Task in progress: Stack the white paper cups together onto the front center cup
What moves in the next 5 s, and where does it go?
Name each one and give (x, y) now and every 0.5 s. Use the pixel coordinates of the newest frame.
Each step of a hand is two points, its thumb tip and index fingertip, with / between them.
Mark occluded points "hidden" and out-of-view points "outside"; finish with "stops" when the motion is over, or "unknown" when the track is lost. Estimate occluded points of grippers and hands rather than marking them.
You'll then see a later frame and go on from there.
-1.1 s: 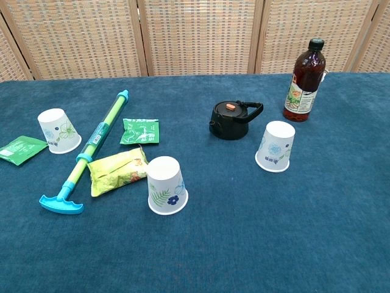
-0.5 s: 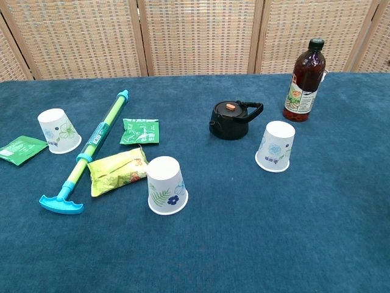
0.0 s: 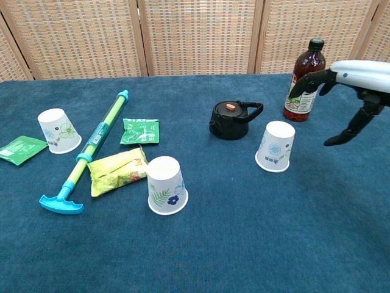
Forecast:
white paper cup with blue flower: (275, 146) (275, 146) (274, 146) (252, 132) (188, 138) (166, 152) (165, 179) stops
left robot hand: outside outside outside outside outside outside outside outside (21, 121)/(57, 63) (50, 132)/(76, 93) (49, 133)/(67, 106)
right robot hand: (325, 144)/(290, 97) (294, 144)/(274, 112) (282, 143)/(271, 122) (264, 129)/(247, 105) (201, 133)/(181, 105) (179, 145)/(153, 108) (218, 153)/(170, 80) (348, 119)/(304, 47) outside outside outside

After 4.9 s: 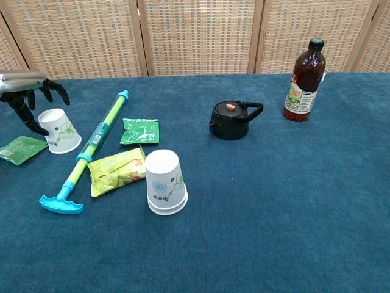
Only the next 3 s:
white paper cup with green flower: (59, 131) (58, 132) (85, 104) (135, 106) (166, 137) (164, 141) (159, 157)
left robot hand: (48, 134)/(68, 104) (52, 132)/(61, 114) (75, 105)/(87, 82) (120, 108)/(141, 80) (152, 139)/(179, 112) (150, 143)/(176, 118) (136, 152)/(185, 113)

